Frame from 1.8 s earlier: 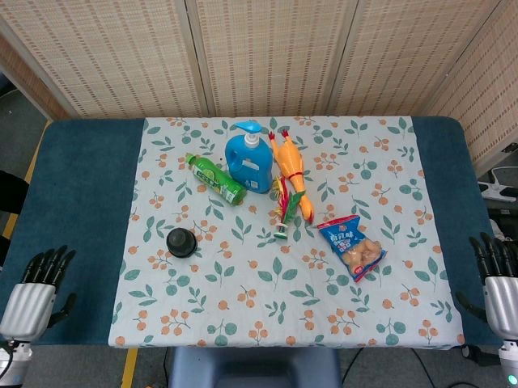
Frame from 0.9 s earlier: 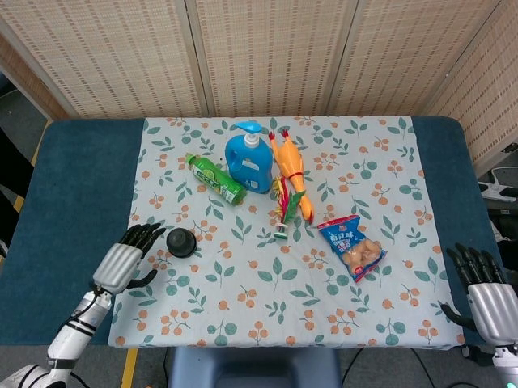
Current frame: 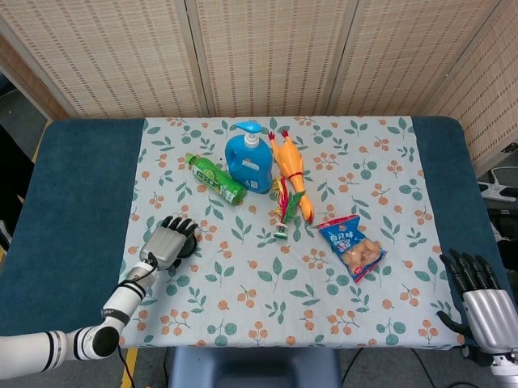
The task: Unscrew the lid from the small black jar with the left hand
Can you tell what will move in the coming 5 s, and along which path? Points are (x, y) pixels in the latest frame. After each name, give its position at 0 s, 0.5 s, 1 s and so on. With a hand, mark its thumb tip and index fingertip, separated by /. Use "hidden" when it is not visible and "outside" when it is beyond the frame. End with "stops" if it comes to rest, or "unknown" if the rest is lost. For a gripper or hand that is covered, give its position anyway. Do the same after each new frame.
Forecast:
black domed jar lid: (180, 242) (180, 242) (180, 242) (178, 241) (166, 231) (150, 217) (145, 213) (134, 213) (162, 239) (151, 235) (159, 251)
black round jar base: (182, 243) (182, 243) (182, 244) (179, 243) (167, 232) (151, 219) (146, 214) (135, 215) (164, 241) (152, 237) (160, 252)
left robot hand: (180, 261)/(197, 225) (179, 262)/(195, 228) (178, 262)/(194, 231) (176, 262)/(193, 231) (165, 251)/(179, 217) (148, 238)/(162, 202) (143, 234)/(156, 197) (133, 233)/(145, 198) (158, 259)/(175, 223) (148, 254)/(163, 221) (157, 269)/(172, 237)
right robot hand: (438, 312)/(440, 255) (436, 315)/(436, 257) (434, 317)/(432, 259) (434, 317)/(432, 259) (432, 318)/(431, 260) (430, 320)/(428, 263) (429, 323)/(425, 265) (426, 325)/(421, 267) (424, 322)/(418, 266) (425, 320)/(420, 265) (427, 320)/(422, 264)

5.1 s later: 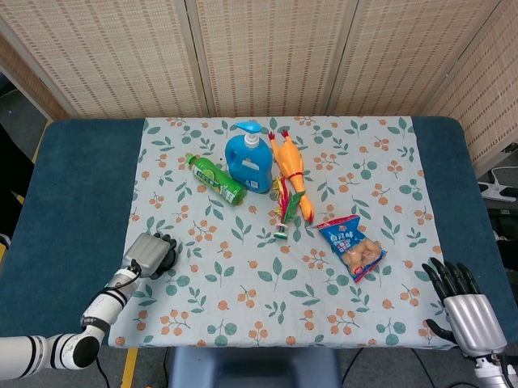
black domed jar lid: (163, 255) (169, 255) (170, 255) (171, 253) (168, 248) (169, 251) (174, 253) (177, 252) (178, 255) (179, 266) (161, 248)
black round jar base: (163, 256) (170, 256) (171, 256) (173, 254) (170, 250) (171, 253) (176, 254) (178, 253) (179, 256) stops
left robot hand: (160, 273)/(176, 242) (164, 271)/(185, 234) (162, 270)/(183, 236) (163, 269)/(181, 237) (159, 264)/(175, 234) (161, 267)/(176, 237) (166, 269)/(182, 239) (168, 268)/(183, 239) (168, 271)/(183, 243) (171, 281)/(185, 251) (154, 264)/(166, 234)
right robot hand: (427, 320)/(422, 264) (427, 321)/(422, 265) (426, 323)/(421, 267) (425, 324)/(419, 269) (424, 325)/(417, 269) (423, 325)/(417, 268) (423, 325)/(416, 269) (422, 326)/(414, 270) stops

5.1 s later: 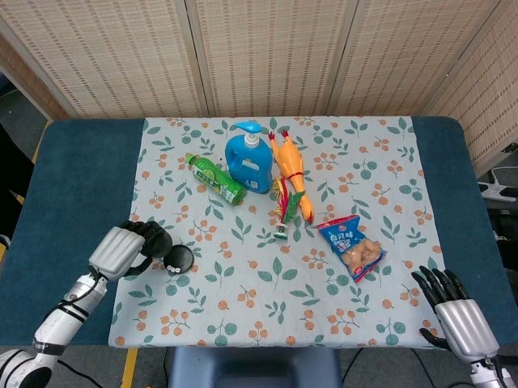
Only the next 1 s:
black domed jar lid: (156, 243) (139, 251) (141, 247)
left robot hand: (150, 259)/(161, 230) (134, 266)/(146, 238) (131, 264)/(144, 227)

